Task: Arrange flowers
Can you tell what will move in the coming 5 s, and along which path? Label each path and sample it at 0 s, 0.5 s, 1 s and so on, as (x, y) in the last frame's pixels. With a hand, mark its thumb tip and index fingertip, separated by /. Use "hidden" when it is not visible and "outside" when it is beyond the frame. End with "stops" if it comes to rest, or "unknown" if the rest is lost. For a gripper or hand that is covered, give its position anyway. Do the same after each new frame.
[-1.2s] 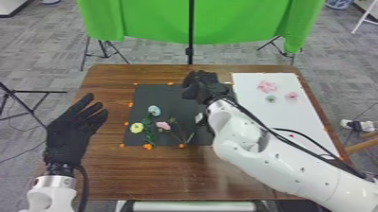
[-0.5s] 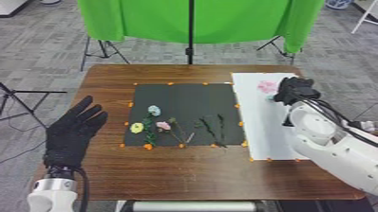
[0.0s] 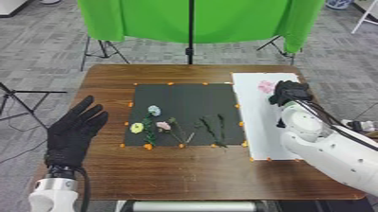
right hand: (270, 101)/(274, 96) (267, 104)/(270, 98) (233, 96)/(236, 90) (186, 117)/(189, 111) (186, 115)/(189, 107) (198, 107)/(202, 95) (266, 87)/(272, 78) (284, 98)/(289, 90) (284, 102)/(288, 96) (246, 94)/(249, 88) (222, 107)/(223, 100)

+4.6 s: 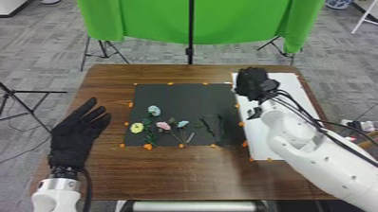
large pink flower: hidden (267, 87) (267, 87) (267, 87) (267, 87) (267, 87) hidden (253, 76) (249, 86) (243, 103) (236, 119)
right hand: (236, 91)/(239, 86) (219, 111)/(220, 104) (211, 119)/(211, 108) (228, 105)/(229, 92) (262, 88)/(266, 77) (260, 97)/(264, 87) (262, 95)/(265, 86) (254, 85)/(256, 78) (250, 90)/(249, 77) (253, 109)/(248, 85) (257, 128)/(246, 93)

